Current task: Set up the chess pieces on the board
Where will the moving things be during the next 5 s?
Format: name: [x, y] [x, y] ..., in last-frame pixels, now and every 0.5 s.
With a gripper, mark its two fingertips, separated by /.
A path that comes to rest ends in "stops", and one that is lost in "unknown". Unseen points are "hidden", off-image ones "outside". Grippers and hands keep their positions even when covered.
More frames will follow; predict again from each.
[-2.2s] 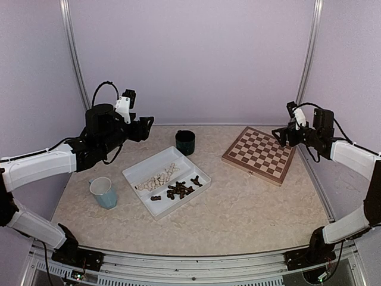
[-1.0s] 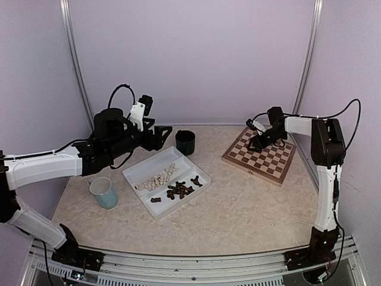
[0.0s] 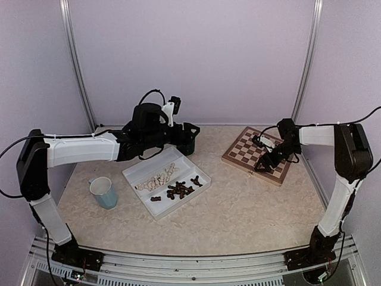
wooden chessboard: [260, 155] [260, 155] [260, 155] [260, 155] [262, 155] [263, 155] [263, 159] [263, 161] [263, 161] [263, 161] [256, 178]
robot's left gripper: [183, 128]/[199, 130] [223, 137]/[242, 139] [225, 151]/[244, 148] [224, 154]/[242, 150] [221, 155]/[239, 151] [227, 160]/[242, 157] [230, 176]/[247, 176] [229, 184]/[248, 189] [216, 167]/[236, 175] [214, 175]/[233, 186] [181, 152]/[202, 162]
robot's right gripper: [255, 169]/[263, 162] [269, 170]/[283, 164] [272, 175]/[287, 170] [272, 175]/[287, 170] [275, 173]/[290, 169] [276, 174]/[292, 170] [279, 176]/[293, 171] [278, 164]/[289, 160] [265, 130]/[276, 130] [257, 136]/[267, 138] [256, 157]/[263, 157]

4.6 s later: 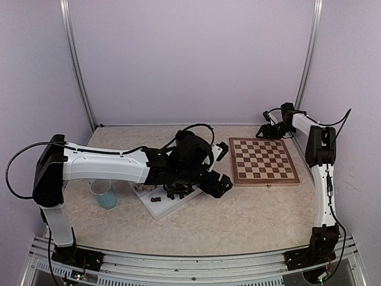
wooden chessboard: [263, 161] [254, 184] [247, 192] [247, 202] [250, 209] [254, 211] [252, 211] [249, 210] stops
tall dark chess piece: [174, 191] [174, 191] [174, 191] hidden hidden hidden [174, 191] hidden hidden hidden [158, 199]
robot's left gripper: [211, 174]/[231, 186] [172, 151]/[194, 160] [172, 172]/[192, 182] [192, 208]/[208, 222] [211, 217]/[226, 231] [197, 199]/[212, 211] [162, 169]/[176, 175] [162, 185]/[170, 189] [164, 191]/[171, 194] [166, 189]/[171, 192] [162, 192]/[166, 194]
robot's right gripper: [257, 138]/[266, 139] [255, 160]/[262, 160] [246, 171]/[252, 167] [242, 180]/[247, 174] [246, 183]/[251, 176] [248, 175]/[253, 168] [284, 176]/[290, 169] [289, 201]/[293, 196] [282, 199]/[286, 194] [280, 196]/[285, 191] [280, 196]/[284, 191]

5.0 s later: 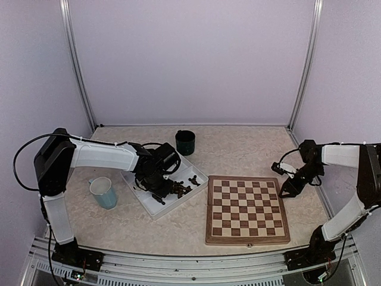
robot's left gripper: [161, 192]/[166, 194] [162, 190]/[166, 192] [167, 186]/[170, 188] [205, 211]/[207, 214] [215, 225]/[217, 228] [216, 228]/[218, 231] [214, 226]/[220, 234] [191, 185]/[199, 193] [162, 172]/[170, 176] [177, 177]/[183, 182] [178, 184]/[182, 189]
robot's right gripper: [280, 196]/[284, 191] [279, 196]/[284, 191] [280, 185]/[285, 180] [272, 163]/[278, 158] [271, 167]/[277, 161] [271, 167]/[277, 161] [271, 167]/[277, 161] [271, 167]/[276, 160] [264, 168]/[267, 162] [257, 165]/[259, 158] [256, 168]/[258, 162]

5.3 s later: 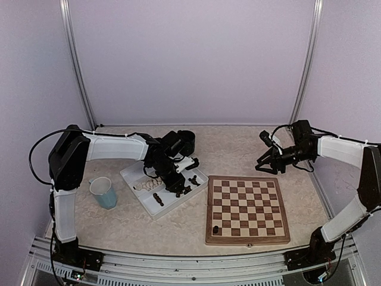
tall dark chess piece: [187, 190] [187, 186] [187, 185] hidden hidden hidden [206, 168] [208, 167] [211, 167] [224, 176] [245, 195]
robot's left gripper: [179, 186]/[182, 190] [180, 188]/[182, 190] [174, 175]/[179, 179] [182, 181]/[188, 185] [185, 187]/[189, 190] [181, 183]/[184, 185] [201, 174]/[204, 176] [207, 171]/[209, 174] [206, 168]/[212, 174] [194, 166]/[204, 176] [180, 158]/[195, 165]
robot's right gripper: [256, 168]/[258, 162] [255, 169]/[257, 163] [236, 166]/[236, 159] [235, 168]/[236, 162] [235, 168]/[236, 162] [231, 155]/[232, 149] [216, 161]/[216, 157] [210, 163]/[210, 161] [209, 162]/[209, 161] [224, 164]/[224, 162] [247, 190]/[247, 188]

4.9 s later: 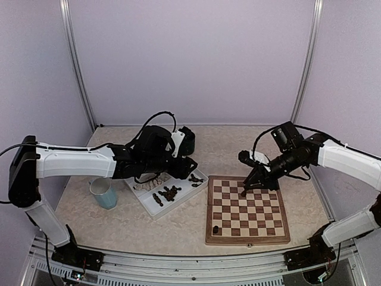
tall dark chess piece: [245, 191] [248, 222] [249, 225] [248, 228] [247, 229] [246, 229] [246, 229] [246, 229] [245, 229] [251, 230] [255, 230]
robot's left gripper: [182, 158]/[196, 165] [181, 164]/[196, 171] [179, 166]/[194, 172] [177, 167]/[192, 173] [177, 167]/[192, 174] [176, 167]/[192, 174] [171, 173]/[186, 180] [164, 180]/[179, 188] [165, 180]/[180, 188] [167, 184]/[181, 191] [168, 185]/[182, 192]
robot's right gripper: [245, 187]/[245, 185] [248, 220]/[247, 217] [248, 222]/[247, 219] [247, 227]/[246, 224] [245, 227]/[244, 224] [245, 232]/[242, 224] [244, 214]/[240, 201] [250, 226]/[244, 211] [246, 230]/[243, 224] [252, 225]/[251, 222] [255, 230]/[254, 227]

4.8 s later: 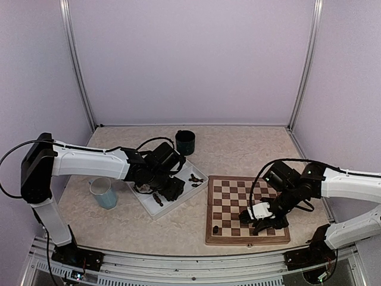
tall dark chess piece: [158, 200] [158, 200] [158, 200] hidden hidden hidden [170, 170] [185, 162] [194, 166] [199, 163] [206, 153]
robot's left gripper: [168, 185]/[182, 192] [168, 185]/[182, 192] [165, 185]/[180, 192] [153, 188]/[167, 191] [154, 205]/[164, 204] [158, 206]/[162, 205] [159, 187]/[161, 188] [182, 172]/[183, 172] [191, 177]/[193, 177] stops
robot's right gripper: [256, 230]/[255, 227] [254, 230]/[253, 226] [254, 226]/[249, 213] [245, 195]/[245, 186] [240, 188]/[241, 179] [240, 188]/[240, 180] [229, 170]/[229, 163] [212, 160]/[211, 158] [200, 158]/[197, 158] [198, 159]/[196, 159] [200, 156]/[199, 156]

